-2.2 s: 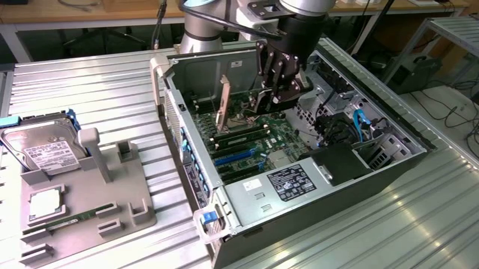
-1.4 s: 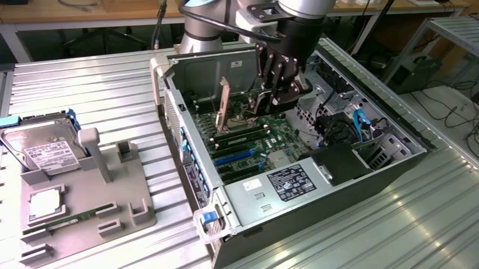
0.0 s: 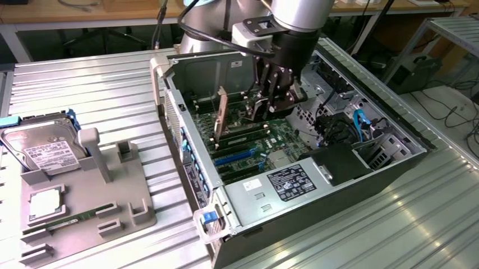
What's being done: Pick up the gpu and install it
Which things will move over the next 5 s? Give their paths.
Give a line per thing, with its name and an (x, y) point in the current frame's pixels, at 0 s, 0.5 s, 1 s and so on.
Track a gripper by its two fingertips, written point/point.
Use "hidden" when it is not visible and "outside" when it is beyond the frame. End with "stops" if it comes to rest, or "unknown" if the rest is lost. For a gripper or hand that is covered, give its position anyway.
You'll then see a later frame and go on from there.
graphics card with metal bracket: (253, 111) (252, 115) (251, 119) (249, 123) (247, 131) (246, 132) (246, 132) (244, 134) (242, 135) stops
gripper: (263, 110)/(268, 117) (262, 114)/(266, 120) (261, 116)/(266, 122) (259, 120)/(263, 126) (255, 129)/(259, 135) (255, 129)/(259, 135) (254, 129)/(258, 135) (254, 130)/(257, 136) (251, 131)/(255, 138) stops

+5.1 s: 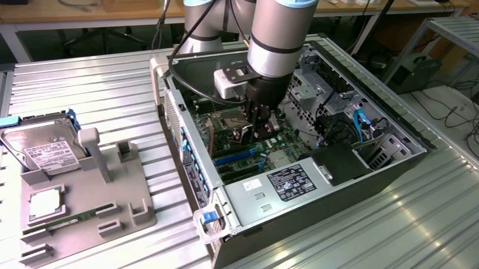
graphics card with metal bracket: (241, 136) (241, 136) (241, 137) (240, 137) (238, 139) (237, 141) stops
gripper: (251, 133)/(254, 139) (251, 134)/(255, 140) (251, 134)/(255, 140) (250, 135)/(254, 141) (248, 136)/(251, 143) (246, 139)/(249, 145) (244, 140)/(248, 147) stops

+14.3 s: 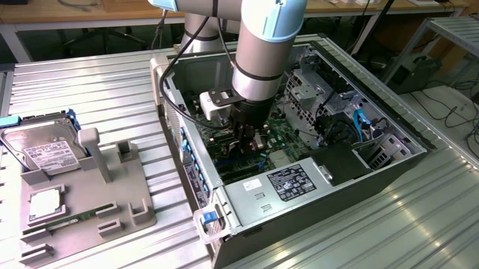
gripper: (237, 148)/(241, 154) (237, 148)/(241, 154) (237, 148)/(241, 155) (237, 151)/(240, 157) (237, 151)/(240, 157) (237, 150)/(240, 157) (236, 146)/(242, 157) (237, 141)/(243, 152) (240, 133)/(246, 144) (241, 127)/(248, 138) (242, 128)/(247, 137)

